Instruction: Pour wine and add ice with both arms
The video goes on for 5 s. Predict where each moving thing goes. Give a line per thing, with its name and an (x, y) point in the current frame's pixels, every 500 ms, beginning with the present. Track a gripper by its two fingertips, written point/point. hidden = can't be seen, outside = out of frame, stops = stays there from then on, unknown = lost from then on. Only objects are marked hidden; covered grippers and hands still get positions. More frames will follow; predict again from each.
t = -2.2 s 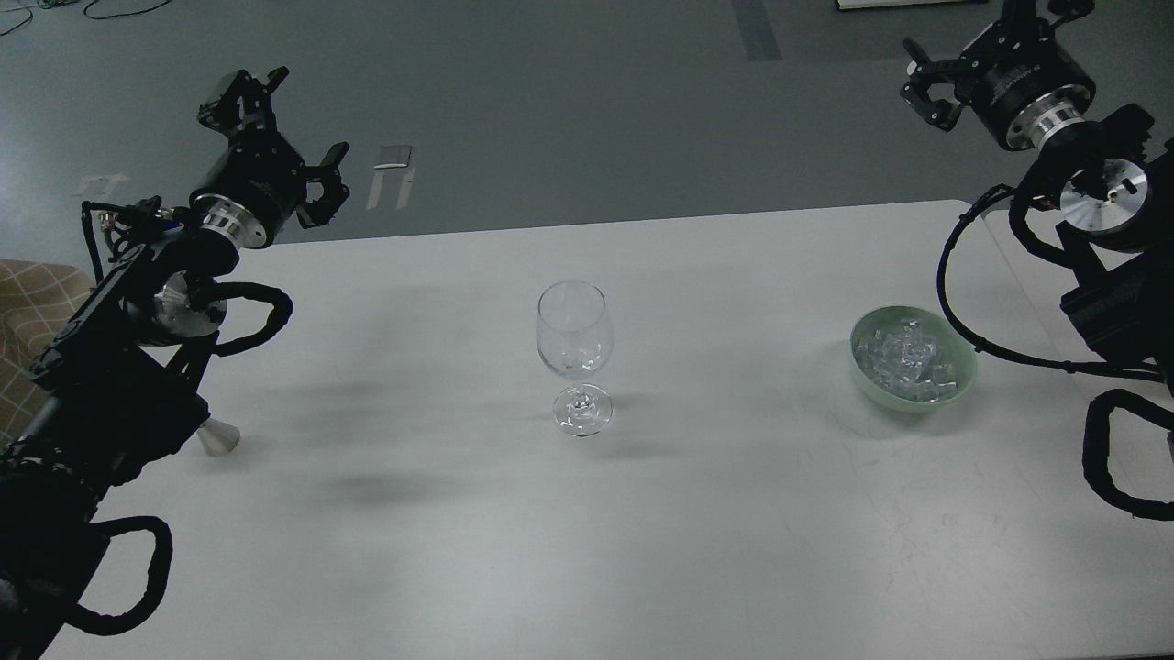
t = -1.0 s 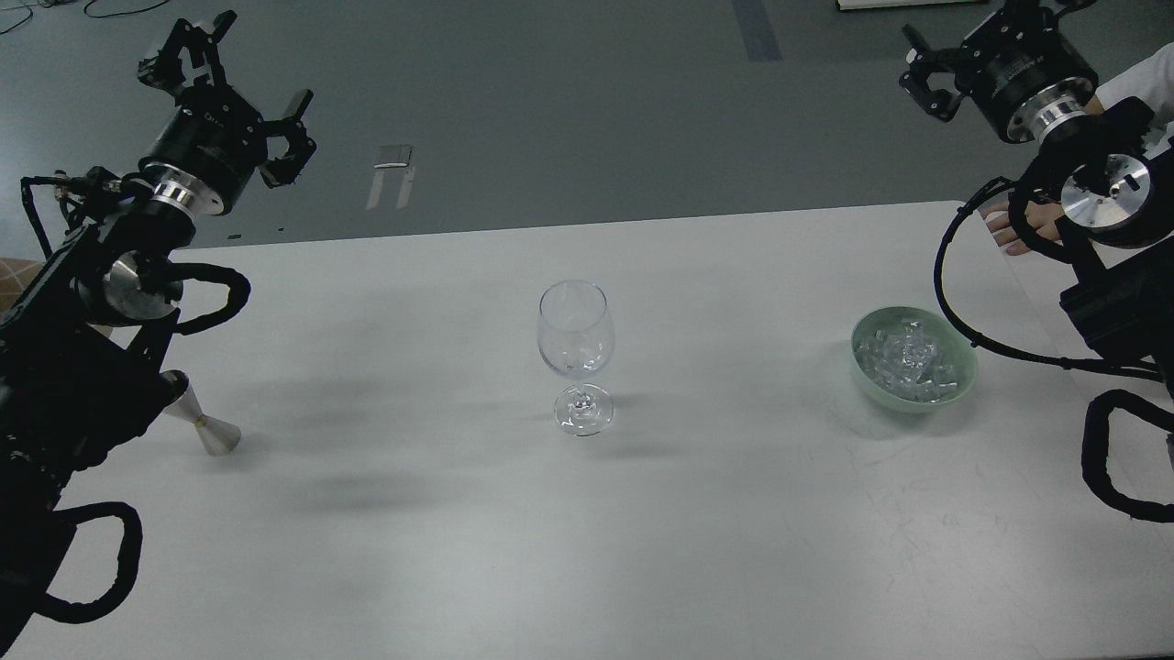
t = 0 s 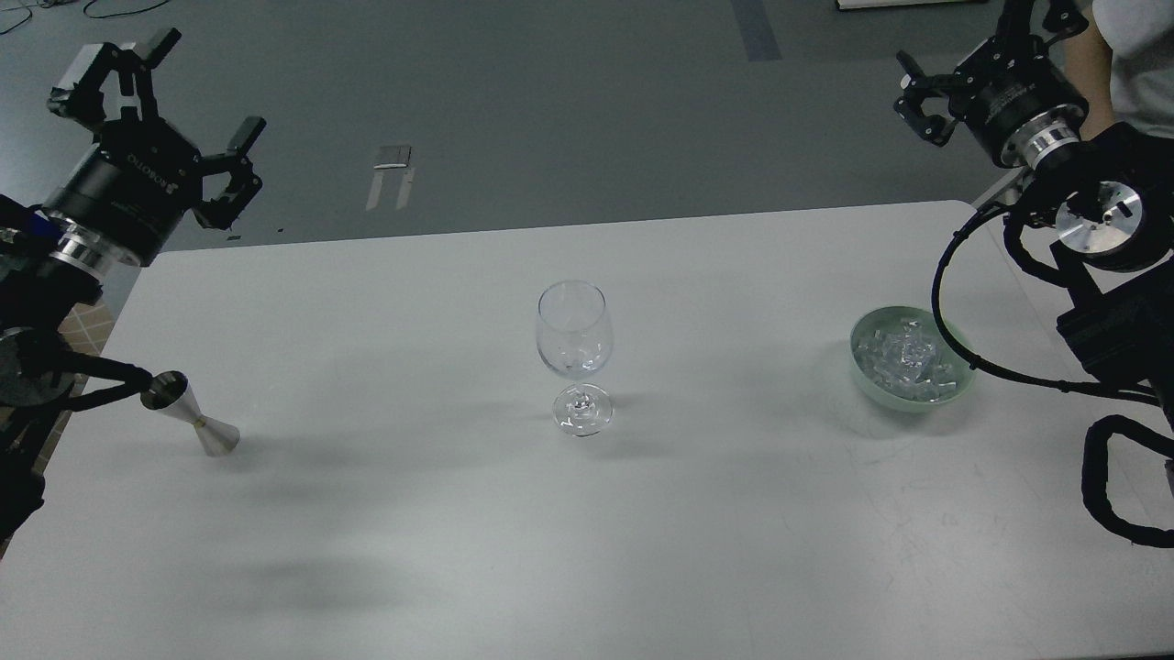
robot's left gripper: (170, 41)/(251, 120) (9, 221)/(114, 282) outside/(71, 373) (47, 455)/(137, 467) (91, 443)/(178, 449) (120, 455)/(199, 457) (139, 447)/(208, 449) (144, 423)/(213, 424) (156, 415)/(222, 416) (161, 404)/(222, 405) (169, 396)/(217, 397)
robot's right gripper: outside/(905, 56) (974, 9)/(896, 82) (977, 10)/(899, 84) (981, 30)/(904, 102) (980, 35)/(904, 106) (980, 41)/(904, 112) (985, 53)/(910, 122) (1001, 65)/(925, 132) (1001, 64)/(925, 132) (1001, 69)/(925, 136) (1002, 74)/(927, 141)

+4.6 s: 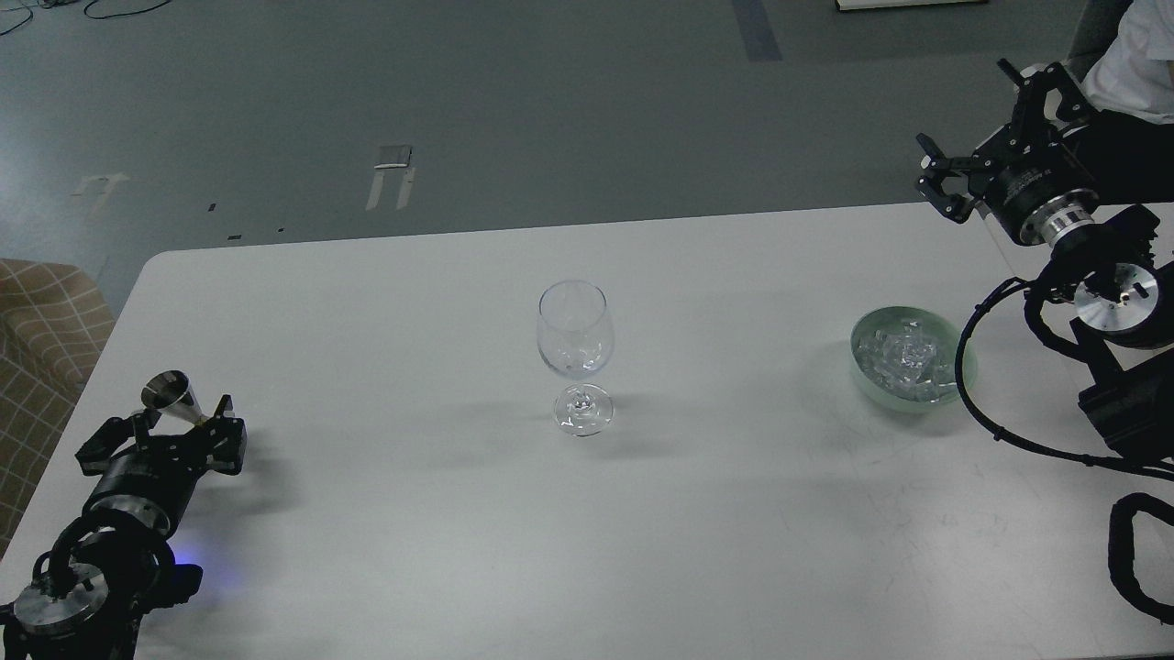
metal jigger: (194, 414) (194, 414) (194, 414) (194, 414) (194, 409) (190, 395) (186, 355) (219, 337) (270, 325) (347, 321) (424, 316)
robot's left gripper: (166, 398)/(218, 398) (168, 397)/(216, 398) (172, 392)/(216, 392) (175, 383)/(210, 383) (181, 390)/(205, 390) (181, 377)/(202, 377) (178, 331)/(198, 331) (186, 311)/(206, 312) (286, 297)/(302, 298) (381, 294)/(396, 298) (440, 297)/(454, 303)
robot's right gripper: (1000, 70)/(925, 138) (1002, 74)/(927, 141) (1002, 76)/(927, 142) (1006, 83)/(930, 149) (1009, 83)/(934, 149) (1009, 85)/(934, 151) (1012, 88)/(938, 154) (1016, 97)/(942, 162) (1017, 101)/(942, 167) (1019, 107)/(944, 172) (1026, 115)/(951, 179)

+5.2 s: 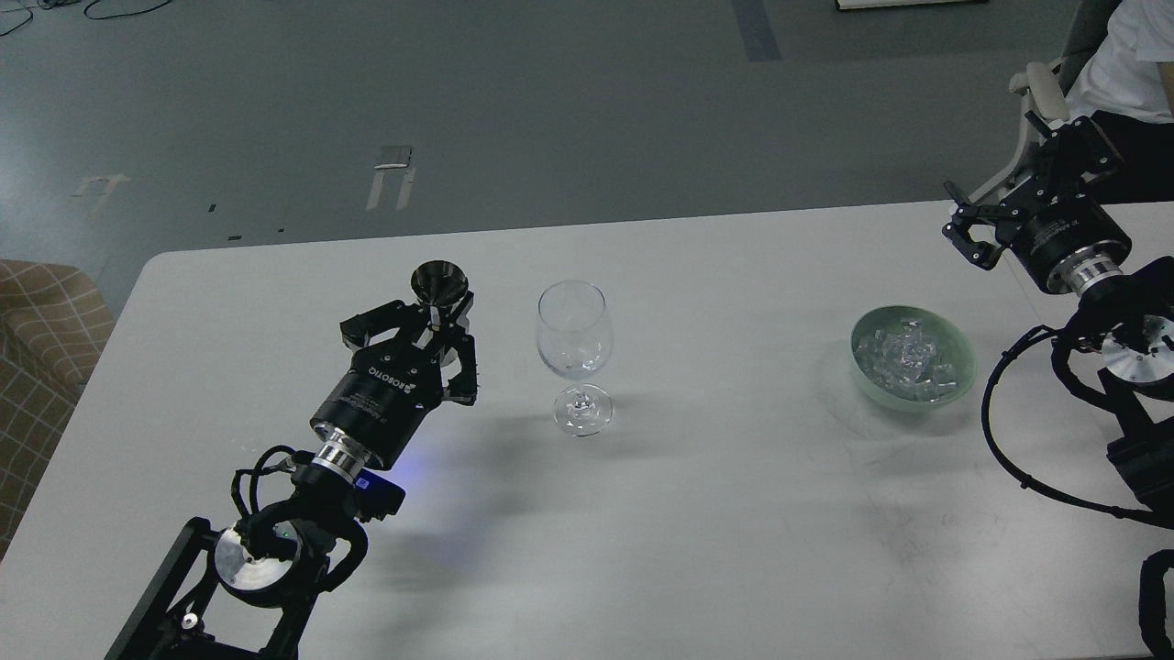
metal jigger: (442, 312) (460, 298) (476, 285) (474, 288) (487, 279) (493, 273) (496, 269) (499, 258) (502, 238) (495, 222) (487, 190)
robot's left gripper: (449, 286)/(464, 293) (458, 269)/(472, 276) (489, 261)/(503, 269) (485, 259)/(497, 268) (511, 252)/(521, 262) (505, 241)/(515, 252) (507, 241)/(515, 253) (510, 232)/(517, 244) (513, 192)/(518, 205) (509, 189)/(511, 201) (504, 145)/(503, 156)
robot's right gripper: (1028, 122)/(952, 185) (1028, 132)/(953, 195) (1041, 126)/(964, 189) (1040, 126)/(963, 189) (1054, 123)/(974, 185) (1059, 121)/(979, 183) (1059, 121)/(979, 183) (1063, 118)/(981, 180) (1075, 116)/(991, 177) stops

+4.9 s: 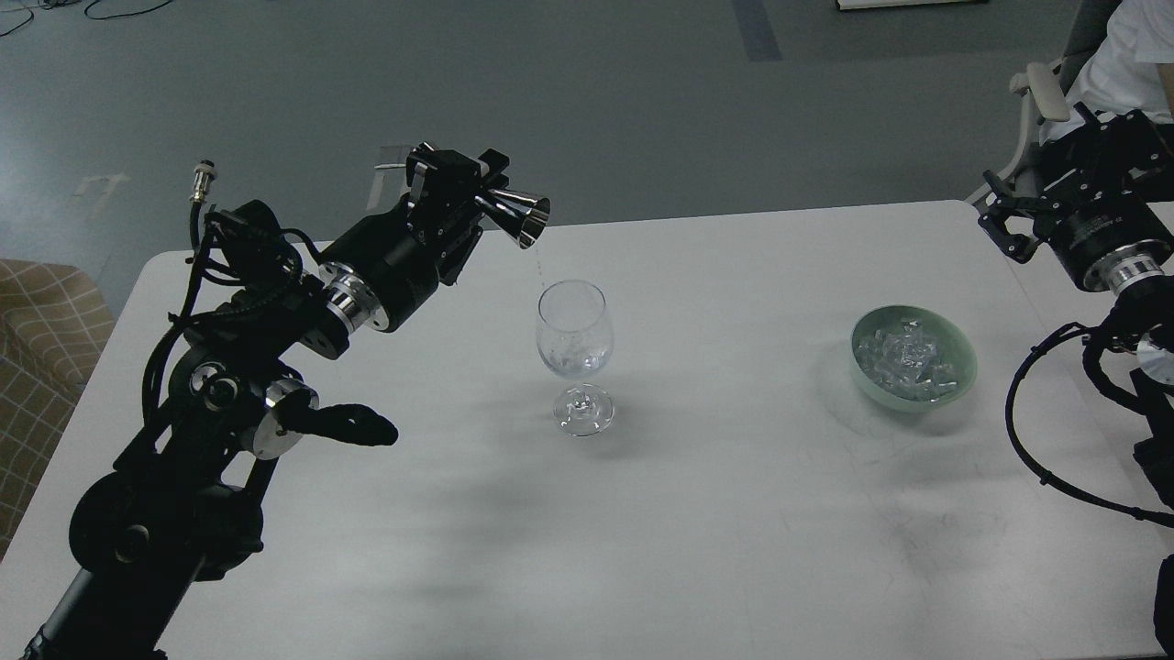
metal jigger: (486, 196) (487, 168) (429, 162) (261, 159) (226, 244) (192, 328) (214, 348) (227, 349) (239, 366) stops
robot's left gripper: (501, 158)/(501, 170) (524, 147)/(520, 156) (433, 93)/(436, 106) (248, 132)/(262, 142) (168, 246)/(182, 249) (168, 324)/(175, 325) (227, 342)/(234, 341) (222, 339)/(252, 337) (220, 338)/(258, 336) (203, 342)/(270, 339) (180, 316)/(257, 315)
robot's right gripper: (1077, 113)/(992, 174) (1072, 106)/(987, 169) (1075, 121)/(992, 182) (1072, 122)/(990, 184) (1100, 161)/(1020, 223) (1102, 184)/(1024, 245) (1110, 184)/(1031, 245) (1108, 185)/(1029, 246) (1098, 188)/(1020, 247) stops

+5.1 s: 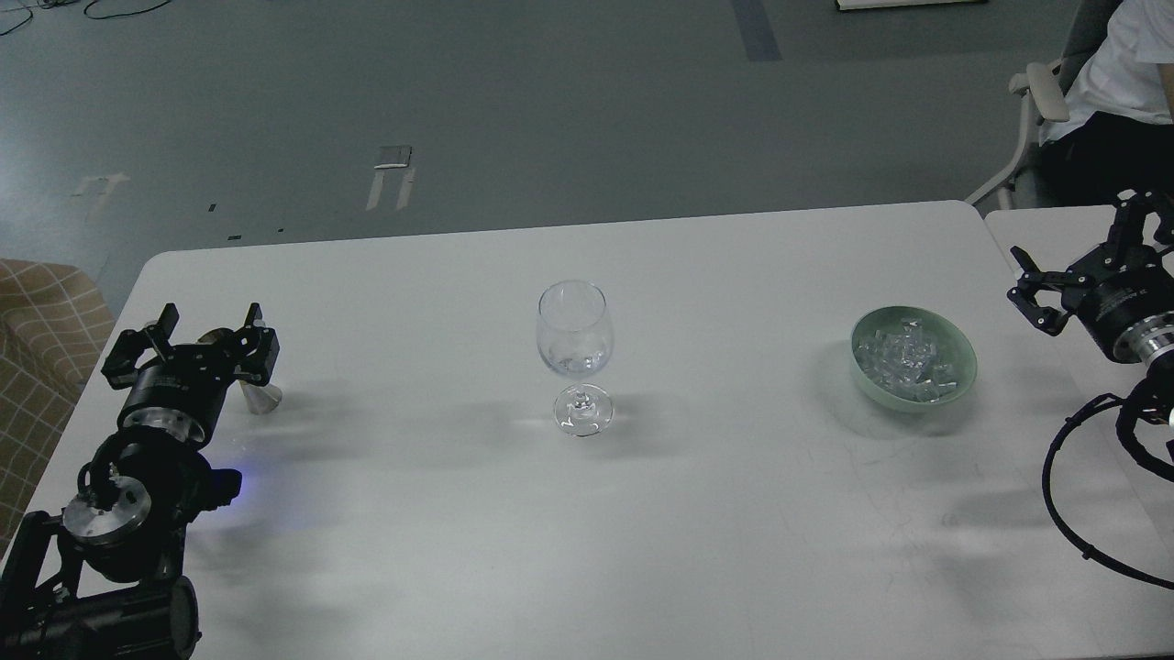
robot's left gripper: (173, 309)/(250, 308) (109, 154)/(217, 174) (259, 140)/(326, 212) (267, 24)/(352, 108) (200, 21)/(300, 99) (223, 104)/(314, 167) (212, 104)/(308, 166) (227, 114)/(319, 177) (235, 121)/(326, 183) (242, 145)/(332, 203) (244, 147)/(333, 205)
robot's right gripper: (1098, 191)/(1019, 250) (1117, 160)/(1036, 225) outside/(1160, 169) outside/(1124, 133) (1083, 62)/(1102, 128) (976, 109)/(1056, 104) (972, 147)/(1046, 130) (930, 251)/(994, 236) (902, 322)/(961, 310) (875, 360)/(926, 350) (877, 358)/(920, 351)

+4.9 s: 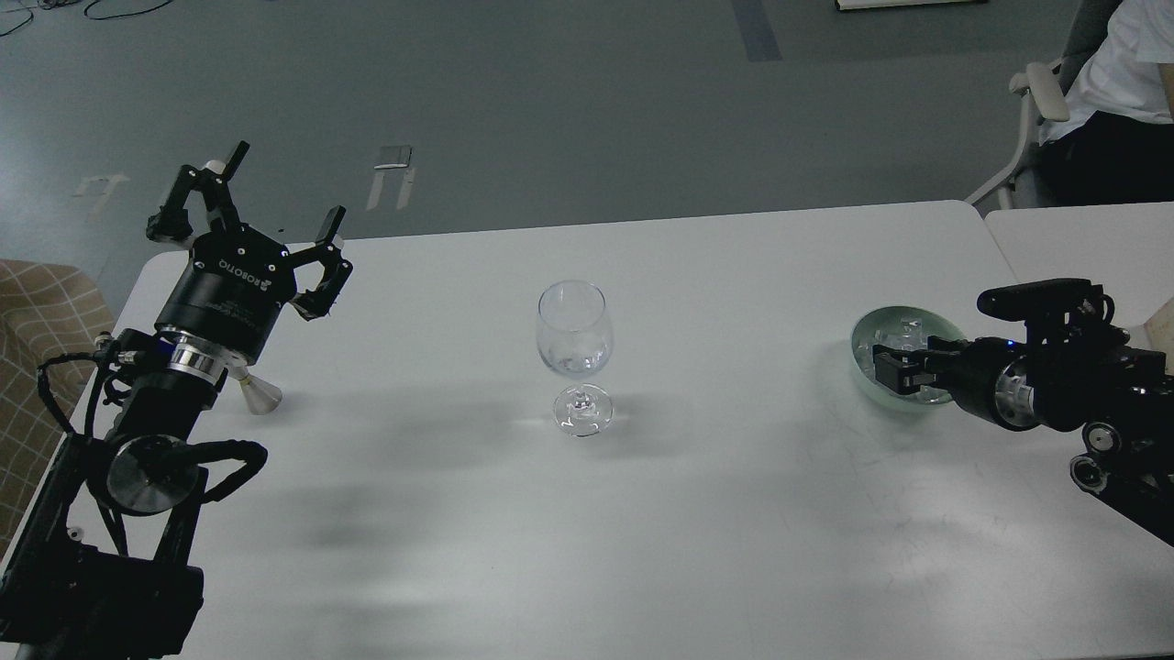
clear ice cube: (908, 343) (910, 343) (910, 334) (906, 267) (799, 184) (673, 173) (583, 198) (560, 239) (566, 291) (573, 342) (576, 361)
robot's left gripper: (244, 147)/(334, 205) (243, 148)/(333, 206) (241, 151)/(330, 208) (227, 135)/(318, 195) (220, 134)/(311, 196) (216, 139)/(307, 200) (212, 136)/(304, 198) (209, 136)/(302, 198) stops
robot's right gripper: (875, 358)/(921, 351) (897, 358)/(918, 355) (908, 349)/(908, 349) (914, 269)/(914, 269) (791, 197)/(791, 197) (670, 185)/(670, 185) (577, 213)/(577, 213) (556, 258)/(556, 258) (568, 277)/(573, 274) (557, 284)/(581, 270) (558, 284)/(585, 268)

